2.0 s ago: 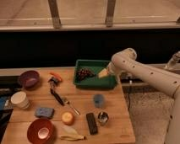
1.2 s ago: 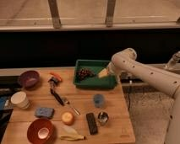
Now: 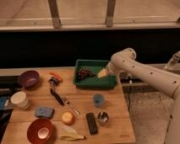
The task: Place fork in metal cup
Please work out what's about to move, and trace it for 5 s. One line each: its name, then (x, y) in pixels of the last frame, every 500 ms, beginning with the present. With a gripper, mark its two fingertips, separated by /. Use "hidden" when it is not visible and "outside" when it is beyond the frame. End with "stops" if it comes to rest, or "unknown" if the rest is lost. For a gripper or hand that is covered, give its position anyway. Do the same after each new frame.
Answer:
robot's right gripper: (98, 77)/(114, 74) (84, 75)/(99, 69) (72, 78)/(86, 70) (72, 79)/(86, 70) (66, 87)/(79, 76) (60, 96)/(73, 85) (68, 100)/(82, 90) (68, 101)/(82, 92) (67, 103)/(81, 94) (65, 106)/(79, 95) (66, 109)/(79, 99)

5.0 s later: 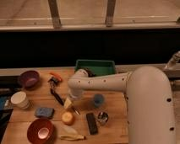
metal fork: (71, 106) (71, 106) (71, 106) (72, 106) (73, 104) (76, 98) (87, 85) (99, 86) (103, 89) (106, 93) (107, 96)
robot's right gripper: (66, 109)/(79, 99) (65, 110)/(79, 100) (68, 108)/(77, 102) (71, 105)/(72, 105) (71, 106)/(72, 105) (74, 101)/(75, 100) (84, 85)/(84, 85) (96, 84)/(97, 84) (102, 85)/(103, 85) (105, 94)/(106, 94) (105, 95)/(106, 95)

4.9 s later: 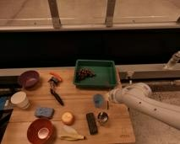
metal fork: (107, 96) (107, 95) (108, 95) (109, 95) (109, 95) (108, 96) (108, 97) (108, 100) (107, 104) (105, 108) (102, 109)
robot's right gripper: (105, 95)/(106, 95) (104, 94)/(105, 93) (105, 92)/(107, 92) (107, 93)/(108, 93) (106, 95)/(107, 94) (105, 94)/(106, 94) (105, 94)/(106, 94) (105, 99)/(106, 98) (104, 102)/(105, 102) (102, 103)/(103, 103) (99, 106)/(100, 105)

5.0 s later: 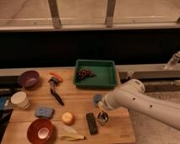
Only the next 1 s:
robot's right gripper: (99, 106)/(100, 105) (95, 109)/(102, 106) (91, 113)/(107, 106)

